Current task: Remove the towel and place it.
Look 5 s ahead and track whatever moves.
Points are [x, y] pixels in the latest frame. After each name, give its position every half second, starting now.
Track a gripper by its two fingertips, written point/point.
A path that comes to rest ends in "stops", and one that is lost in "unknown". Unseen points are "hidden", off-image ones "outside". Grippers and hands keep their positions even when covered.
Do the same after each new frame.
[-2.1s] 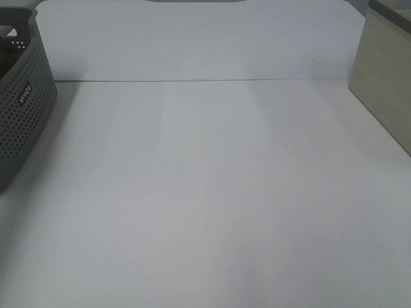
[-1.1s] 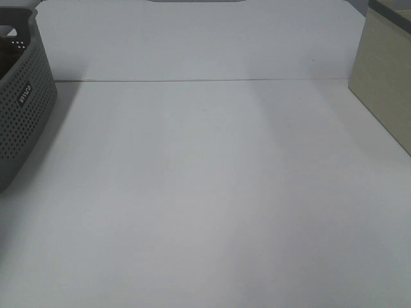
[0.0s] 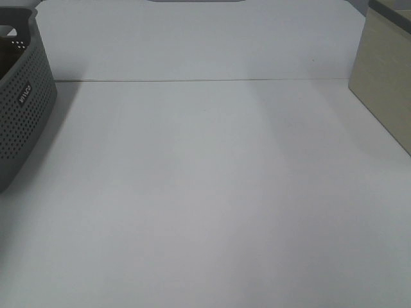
brown towel: [8, 56] [8, 58] [6, 62] [6, 65] [13, 42] [52, 47] [96, 47] [113, 50] [122, 50] [123, 46] [121, 45]
right gripper: outside outside outside outside [367, 116]/[365, 130] [314, 28]/[302, 61] [229, 22]/[224, 48] [206, 22]/[199, 47] [196, 49]/[181, 85] [195, 66]/[184, 82] [186, 68]/[184, 73]

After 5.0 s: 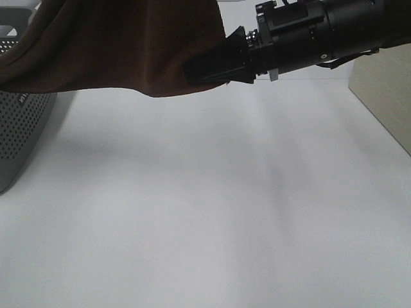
brown towel: [121, 45] [136, 34] [128, 72] [249, 56] [231, 53] [203, 52] [186, 51] [196, 48] [195, 47] [200, 50] [194, 53]
right gripper: [186, 68]/[184, 73] [237, 23]/[237, 29] outside outside outside outside outside outside outside outside outside

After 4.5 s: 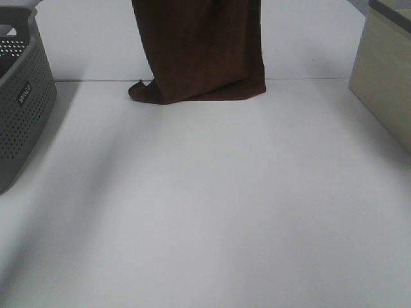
brown towel: [200, 49] [194, 52] [188, 55] [185, 66] [193, 107] [201, 149] [201, 197] [209, 220] [210, 222] stops
left gripper: outside outside outside outside outside [6, 168]/[9, 162] [15, 260]/[19, 253] outside outside outside outside
right gripper: outside outside outside outside outside [376, 110]/[379, 116] [388, 223]/[392, 229] [398, 293]/[403, 298] outside outside outside

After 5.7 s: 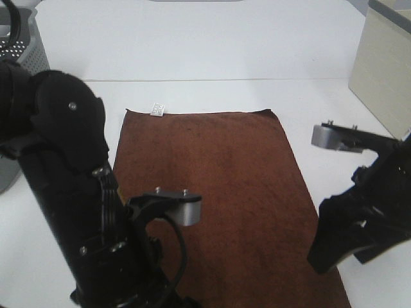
brown towel: [211, 223] [211, 223] [211, 223] [211, 223] [211, 223] [211, 223] [210, 222] [210, 220] [209, 218] [208, 212] [206, 201]
left gripper: outside outside [69, 127]/[115, 126] [95, 125]/[133, 123] [103, 125]/[139, 122] [114, 125]/[150, 123] [129, 125]/[159, 124] [134, 122]/[153, 121] [138, 119]/[147, 117] [141, 105]/[145, 103] [144, 79]/[148, 76]
right gripper: [317, 269]/[362, 262] [318, 164]/[362, 166] [309, 106]/[351, 111] [288, 116]/[324, 121] [283, 117]/[317, 121] [266, 117]/[300, 119] [249, 115]/[278, 116] [255, 110]/[274, 112] [262, 105]/[271, 107] [264, 92]/[268, 94] [263, 69]/[267, 72]

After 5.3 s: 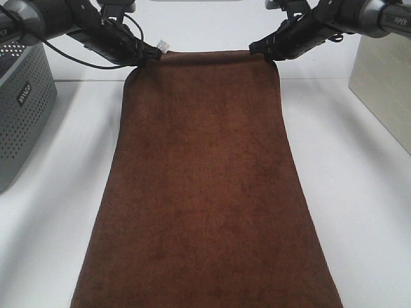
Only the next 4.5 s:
brown towel: [205, 195] [204, 193] [204, 196] [204, 200] [204, 202] stops
left gripper: [146, 65]/[150, 62] [145, 62]/[149, 59] [147, 67]/[151, 64] [147, 71]/[154, 67] [146, 71]/[156, 65] [145, 71]/[158, 64] [106, 52]/[128, 53] [44, 26]/[84, 31] outside outside
right gripper: [262, 56]/[267, 60] [260, 51]/[266, 55] [258, 61]/[264, 66] [255, 68]/[263, 73] [253, 67]/[262, 74] [252, 72]/[263, 76] [276, 46]/[302, 45] [319, 5]/[361, 6] outside outside

